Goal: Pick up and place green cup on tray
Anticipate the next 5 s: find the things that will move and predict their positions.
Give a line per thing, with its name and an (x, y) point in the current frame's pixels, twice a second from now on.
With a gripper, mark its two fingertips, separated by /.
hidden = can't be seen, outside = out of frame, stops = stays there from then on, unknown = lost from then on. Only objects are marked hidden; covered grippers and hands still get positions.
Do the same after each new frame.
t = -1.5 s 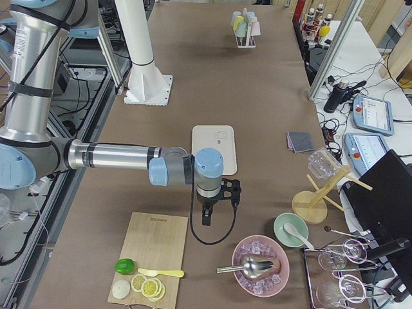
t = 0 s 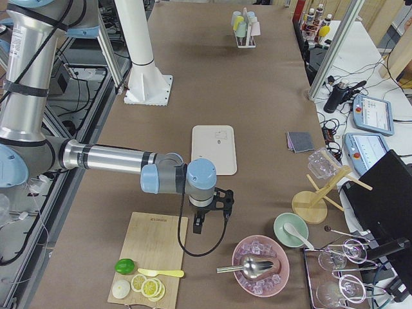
cream rectangular tray: (214, 150) (214, 150) (214, 150) (214, 150) (214, 150) (214, 150) (214, 150) (214, 149) (213, 148) (211, 148) (215, 133)
robot's left gripper: outside outside outside outside outside outside (231, 4)/(220, 11) (233, 13)/(222, 20) (232, 20)/(220, 25) (231, 27)/(219, 32) (232, 28)/(220, 32)
robot's right gripper: (203, 206)/(200, 228) (203, 206)/(199, 228) (218, 187)/(214, 208) (230, 170)/(228, 189) (231, 164)/(230, 182) (221, 161)/(222, 178) (214, 165)/(216, 180) (214, 170)/(215, 177) (214, 173)/(214, 173) (213, 173)/(213, 174) (215, 160)/(215, 161)

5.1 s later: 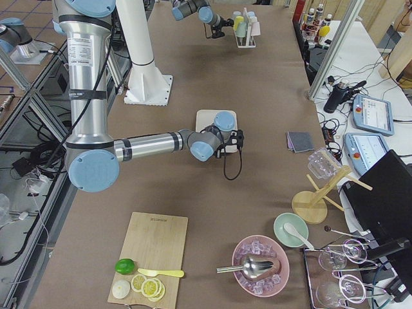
cream rectangular tray: (216, 131) (225, 106) (229, 87) (226, 82) (227, 87) (228, 89) (228, 91) stops
robot's left gripper: (232, 28)/(221, 31) (232, 30)/(221, 31) (235, 32)/(225, 30) (236, 31)/(227, 29) (237, 32)/(228, 29) (238, 33)/(229, 30) (238, 34)/(230, 31) stops
robot's right gripper: (216, 156)/(216, 157) (228, 118)/(228, 119) (229, 100)/(229, 100) (226, 96)/(226, 97) (230, 104)/(230, 105) (232, 109)/(232, 110) (235, 112)/(235, 118) (245, 121)/(248, 134) (253, 148)/(258, 163) (244, 192)/(246, 212) (224, 205)/(223, 227)

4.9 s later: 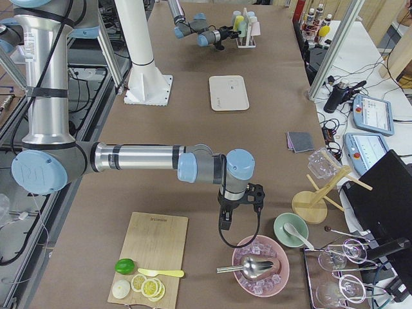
robot's left gripper: (240, 34)/(233, 30) (241, 34)/(233, 29) (242, 34)/(235, 30) (242, 35)/(235, 31) (244, 34)/(236, 30) (244, 33)/(237, 29) (245, 32)/(237, 29) (245, 31)/(239, 28) stops
robot's right gripper: (226, 204)/(224, 226) (219, 208)/(217, 231) (219, 209)/(217, 232) (220, 210)/(218, 233) (226, 205)/(225, 228) (232, 205)/(232, 227) (237, 200)/(239, 222) (242, 207)/(246, 230) (243, 202)/(244, 225) (240, 187)/(237, 209) (215, 187)/(209, 208)

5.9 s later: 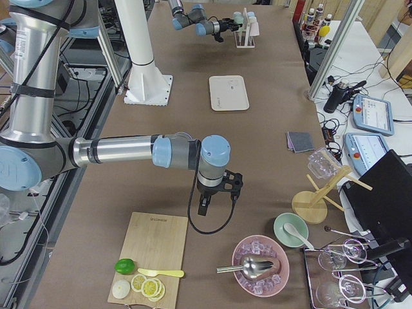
green cup: (238, 23) (236, 21) (235, 18) (236, 16) (237, 14) (235, 19) (233, 25) (232, 29) (230, 35) (229, 41) (228, 47)
robot's left gripper: (242, 27)/(237, 23) (238, 27)/(234, 22) (238, 24)/(233, 19) (240, 19)/(236, 15) (241, 16)/(237, 13) (240, 20)/(235, 18) (237, 26)/(233, 27) (236, 28)/(231, 32) (232, 38)/(225, 44) (232, 44)/(225, 52) (232, 47)/(225, 55)
robot's right gripper: (208, 190)/(203, 212) (205, 193)/(202, 215) (204, 194)/(200, 216) (202, 195)/(199, 217) (202, 195)/(199, 217) (202, 195)/(198, 217) (201, 196)/(198, 218) stops

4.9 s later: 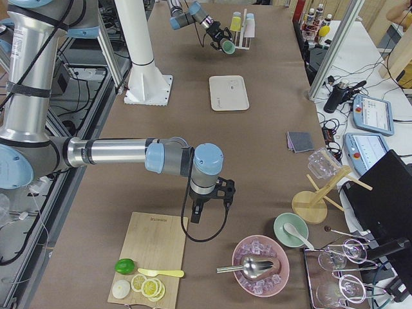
green cup: (228, 46) (230, 56) (233, 66) (233, 71) (233, 76) (234, 80) (234, 82) (233, 83) (231, 85) stops
robot's left gripper: (232, 47)/(225, 55) (235, 57)/(227, 64) (237, 70)/(229, 76) (238, 76)/(229, 80) (237, 84)/(228, 87) (237, 86)/(229, 89) (237, 88)/(229, 91) (237, 88)/(229, 92) (237, 89)/(228, 92) (234, 83)/(223, 87) (232, 79)/(220, 82)

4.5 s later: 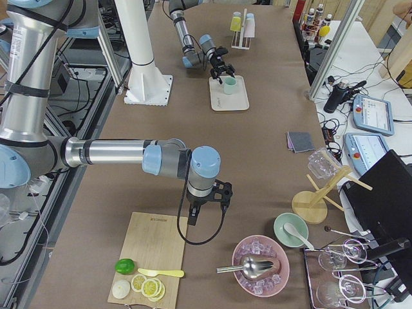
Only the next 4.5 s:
robot's left gripper: (234, 83)/(222, 87) (232, 78)/(220, 81) (237, 68)/(224, 71) (260, 55)/(249, 61) (259, 52)/(249, 59) (257, 36)/(251, 41) (257, 14)/(254, 18) outside/(247, 2) outside outside/(237, 1)

